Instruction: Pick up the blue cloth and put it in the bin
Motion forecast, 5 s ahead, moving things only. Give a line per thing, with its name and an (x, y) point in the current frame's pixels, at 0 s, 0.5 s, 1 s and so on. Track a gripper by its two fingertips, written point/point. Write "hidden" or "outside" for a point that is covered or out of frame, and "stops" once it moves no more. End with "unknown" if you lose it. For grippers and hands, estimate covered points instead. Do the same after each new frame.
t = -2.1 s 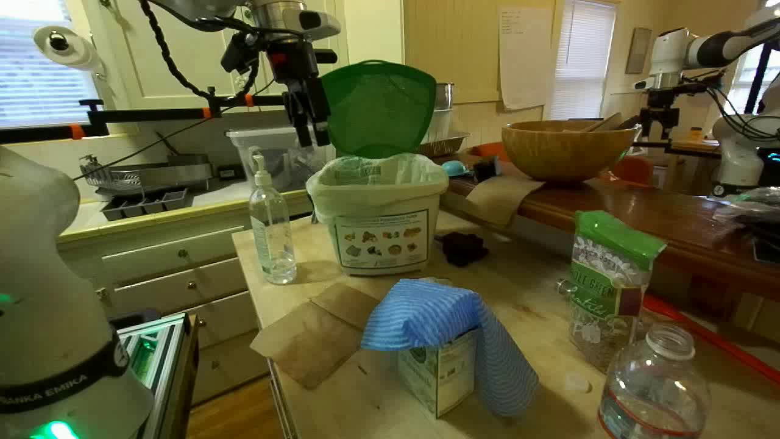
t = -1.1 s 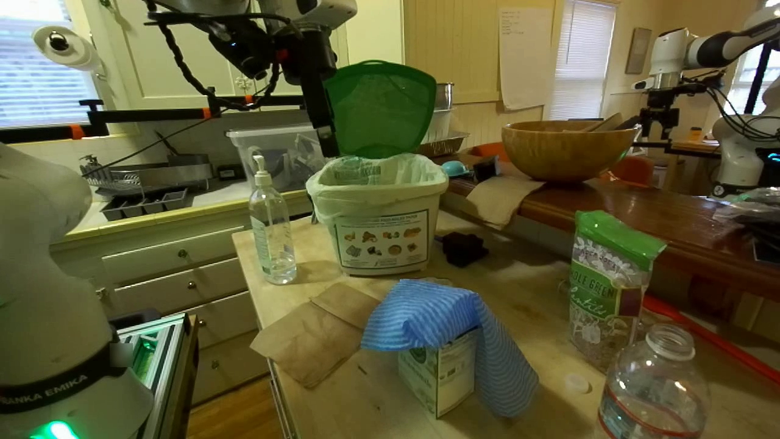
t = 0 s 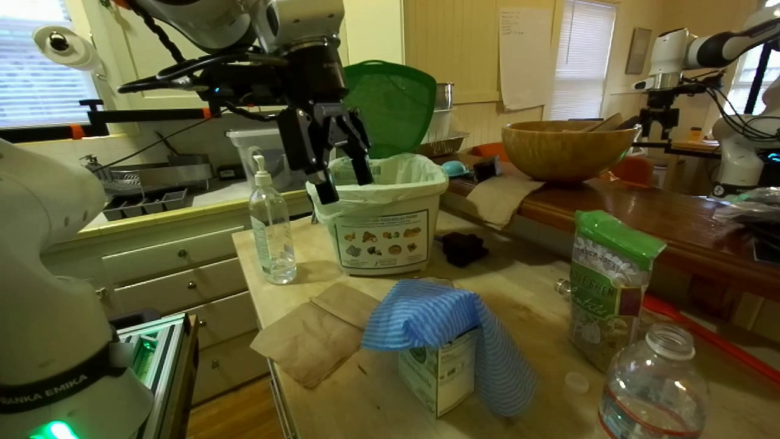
gripper: (334, 202)/(366, 186) (340, 243)/(385, 222) (378, 288)/(418, 257) (389, 317)/(426, 283) (408, 328)/(439, 291) (419, 330)/(445, 291) (419, 329)/(437, 290) (409, 317)/(423, 281) (408, 319)/(426, 281) (407, 308)/(422, 276) (407, 317)/(421, 288)

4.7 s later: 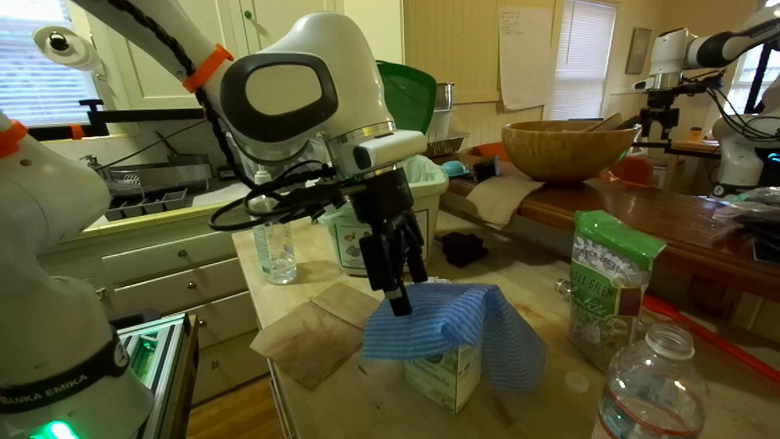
blue striped cloth: (461, 330) (462, 331) (465, 335) (470, 339) (477, 341) (485, 341) (487, 337) (490, 331) stops
chamomile tea box: (442, 360) (442, 360) (445, 360) (451, 362) (464, 366) (481, 370) stops
gripper: (406, 312)/(421, 282) (407, 321)/(422, 293) (415, 328)/(432, 297) (421, 337)/(438, 303) (429, 338)/(441, 315) (436, 334)/(439, 328) (435, 339)/(440, 329) (430, 325)/(445, 293) (413, 316)/(437, 281) (422, 299)/(450, 265) (433, 311)/(462, 273)

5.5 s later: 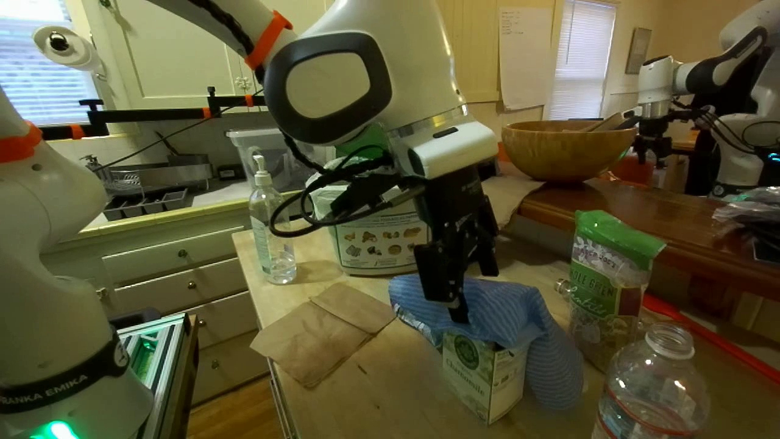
blue striped cloth: (495, 330) (495, 330) (496, 330) (494, 323) (488, 315) (480, 303) (475, 291) (478, 293) (480, 304) stops
chamomile tea box: (485, 371) (485, 371) (485, 371) (487, 368) (495, 360) (499, 347) stops
gripper: (464, 320)/(489, 277) (451, 340)/(475, 298) (459, 345)/(479, 303) (459, 346)/(473, 309) (469, 342)/(473, 327) (468, 329)/(470, 320) (462, 292)/(463, 291) (460, 304)/(463, 287) (464, 316)/(471, 279) (483, 327)/(492, 283) (485, 321)/(499, 275)

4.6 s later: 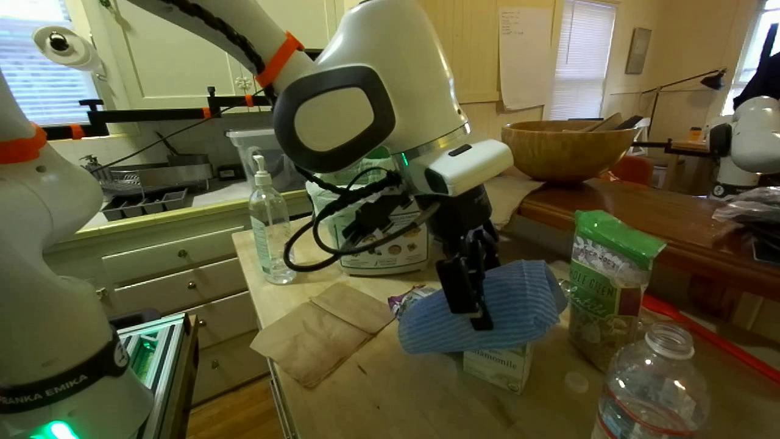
blue striped cloth: (484, 309) (484, 306) (484, 307) (486, 311) (489, 310) (489, 299) (476, 248) (463, 195) (448, 145) (429, 122) (405, 122)
chamomile tea box: (498, 341) (498, 341) (499, 341) (502, 340) (506, 339) (505, 330) (495, 277) (485, 221) (473, 167) (451, 138) (420, 136)
gripper: (486, 326)/(496, 281) (484, 319)/(497, 274) (477, 330)/(488, 286) (483, 336)/(490, 302) (486, 335)/(492, 307) (487, 324)/(491, 303) (480, 291)/(483, 273) (467, 221)/(468, 208) (456, 167)/(454, 158) (439, 137)/(436, 129) (412, 135)/(408, 127)

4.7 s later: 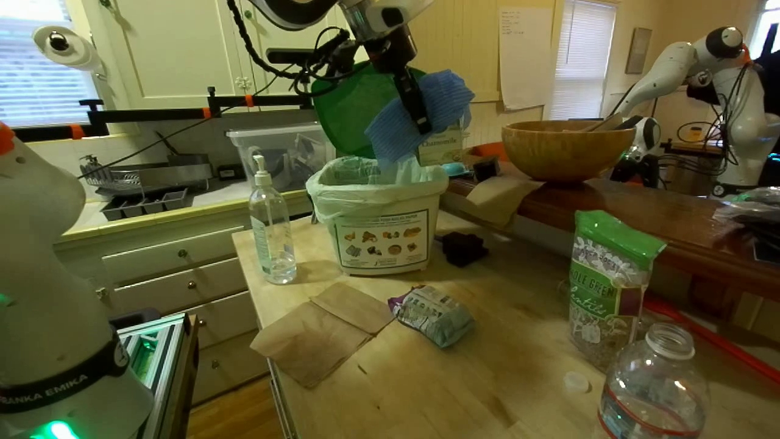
blue striped cloth: (419, 117) (392, 126) (385, 140) (379, 155) (375, 167) (377, 169) (382, 168) stops
chamomile tea box: (439, 130) (405, 141) (397, 156) (391, 172) (386, 185) (386, 197) hidden hidden hidden hidden hidden
gripper: (428, 132)/(424, 124) (398, 142)/(394, 134) (389, 160)/(384, 152) (382, 174)/(378, 165) (378, 182)/(374, 172) (379, 182)/(371, 164) (380, 170)/(373, 151) (384, 158)/(378, 144) (382, 172)/(380, 169) (383, 183)/(383, 180) (389, 158)/(383, 144)

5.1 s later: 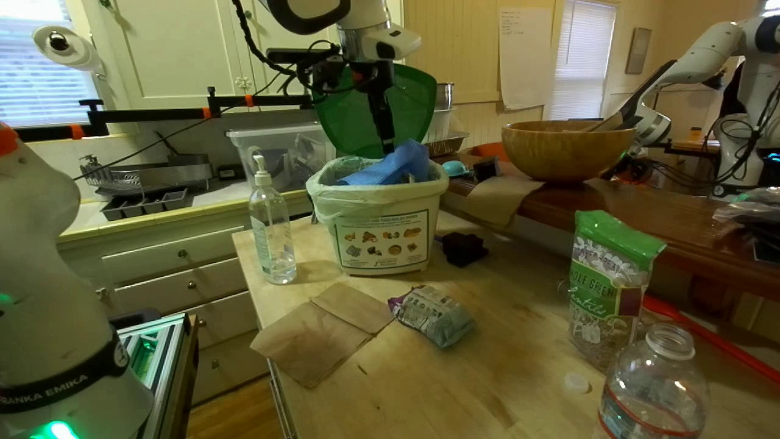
blue striped cloth: (386, 169) (386, 169) (386, 169) (386, 171) (388, 172) (398, 174) stops
compost bin with green lid: (379, 183) (379, 183) (379, 183) (379, 183) (380, 185) (388, 188) (392, 193) stops
brown paper napkin: (322, 333) (322, 333) (322, 333) (322, 333) (322, 333) (322, 333) (317, 340) (312, 348) stops
gripper: (390, 152)/(383, 136) (393, 166)/(387, 148) (386, 197)/(383, 178) (382, 210)/(381, 191) (386, 213)/(385, 204) (396, 216)/(396, 212) (407, 221)/(405, 217) (413, 223)/(410, 219) (429, 214)/(416, 202) (434, 182)/(417, 165) (438, 133)/(423, 119)

